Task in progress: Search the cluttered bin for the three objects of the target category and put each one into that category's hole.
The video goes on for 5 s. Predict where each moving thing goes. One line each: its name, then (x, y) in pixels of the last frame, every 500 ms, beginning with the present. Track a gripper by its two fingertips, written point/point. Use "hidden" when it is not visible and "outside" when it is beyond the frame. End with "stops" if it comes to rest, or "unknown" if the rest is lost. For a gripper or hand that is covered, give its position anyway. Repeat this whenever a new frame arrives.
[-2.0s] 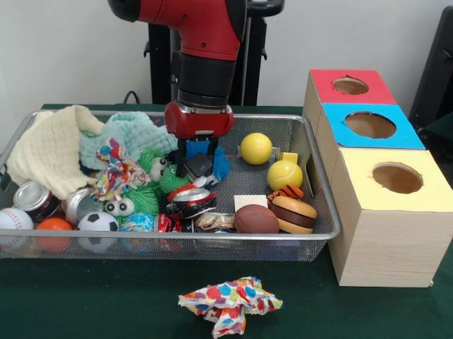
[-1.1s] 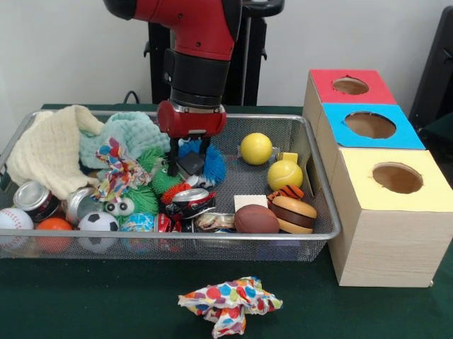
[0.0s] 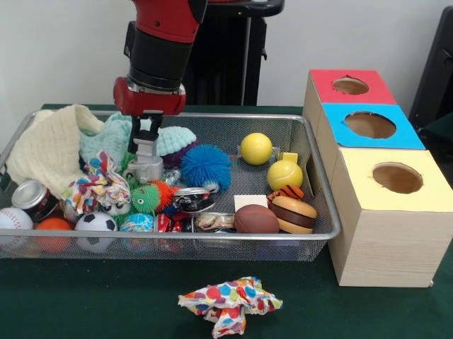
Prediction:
silver toy robot: (146, 162) (147, 162) (148, 161) (154, 161) (182, 170) (191, 180) (193, 182) (199, 185) (205, 187) (209, 188) (211, 188)
mint green cloth: (132, 141) (132, 141) (132, 141) (132, 142) (132, 144) (132, 145) (133, 145) (138, 145) (143, 145) (146, 146) (147, 146)
blue spiky ball: (206, 167) (210, 166) (210, 166) (212, 166) (219, 167) (221, 168) (223, 169) (228, 170) (234, 172) (238, 173) (242, 173)
green spiky ball with eyes: (137, 172) (137, 172) (137, 172) (140, 174) (150, 176) (153, 178) (156, 178) (161, 178) (165, 180) (170, 181) (170, 181)
purple knobby toy: (177, 152) (177, 152) (177, 152) (178, 151) (181, 149) (181, 147) (183, 149) (189, 151) (191, 152) hidden hidden
crushed black can: (193, 200) (210, 195) (208, 196) (209, 197) (215, 199) (217, 206) (217, 208) (216, 215) (219, 230) stops
crumpled tan wrapper: (214, 222) (214, 222) (214, 222) (214, 222) (214, 222) (214, 222) (214, 222) (215, 219) (218, 211) stops
gripper: (139, 152)/(135, 153) (138, 152)/(134, 153) (138, 152)/(134, 153) (138, 152)/(134, 152) (157, 170)/(157, 170) (153, 174)/(153, 174) (162, 174)/(162, 174) (173, 179)/(173, 179) (185, 182)/(181, 183) (205, 184)/(200, 185) (212, 184)/(202, 186)

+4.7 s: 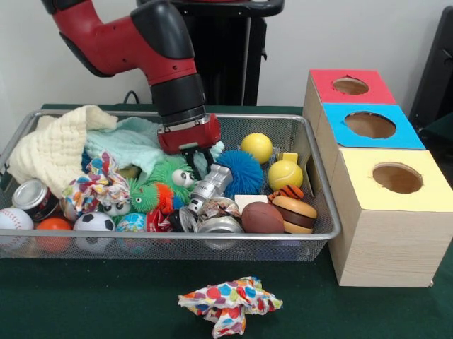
mint green cloth: (147, 146) (147, 146) (147, 146) (147, 146) (144, 146) (141, 147) (139, 148) (140, 148) (139, 147) (135, 146) (127, 146)
gripper: (208, 185)/(202, 186) (217, 180)/(206, 183) (244, 148)/(223, 153) (234, 130)/(212, 135) (207, 132)/(186, 136) (200, 155)/(177, 158) (187, 161)/(164, 163) (194, 159)/(171, 162) (181, 153)/(181, 153) (172, 148)/(172, 148) (139, 142)/(139, 142)

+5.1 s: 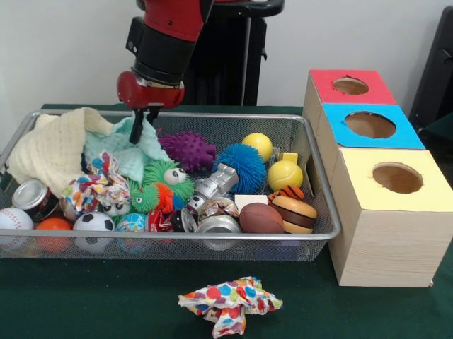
gripper: (135, 143)/(135, 143) (118, 144)/(118, 144) (115, 145)/(115, 145) (117, 143)/(98, 144) (112, 143)/(92, 143) (134, 136)/(108, 136) (166, 137)/(141, 138) (186, 151)/(162, 152) (181, 160)/(158, 160) (175, 160)/(153, 160) (171, 164)/(148, 163)

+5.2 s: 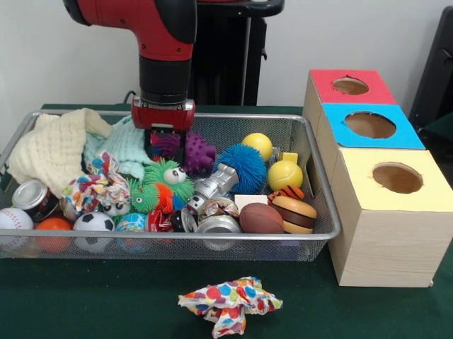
gripper: (173, 164)/(150, 163) (182, 167)/(159, 166) (189, 172)/(167, 172) (192, 182)/(170, 181) (189, 186)/(167, 184) (189, 187)/(166, 185) (170, 189)/(170, 189) (171, 189)/(171, 189) (188, 182)/(171, 183) (195, 182)/(175, 183) (210, 176)/(190, 179)

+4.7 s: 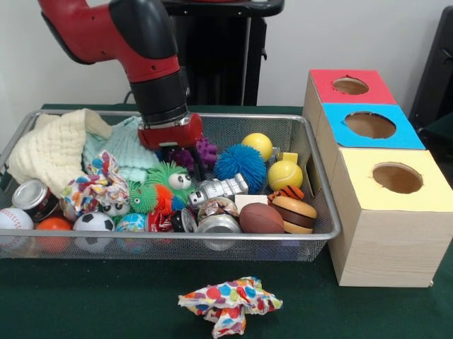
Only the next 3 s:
blue spiky ball: (241, 169) (246, 169) (252, 168) (257, 168) (254, 167) (246, 165) (241, 165)
purple knobby toy: (192, 153) (199, 151) (199, 151) (198, 151) (197, 151) (191, 151) (183, 149)
gripper: (195, 181)/(175, 183) (225, 174)/(206, 177) (257, 174)/(239, 180) (259, 174)/(241, 180) (250, 169)/(229, 174) (223, 165)/(201, 170) (205, 162)/(185, 167)

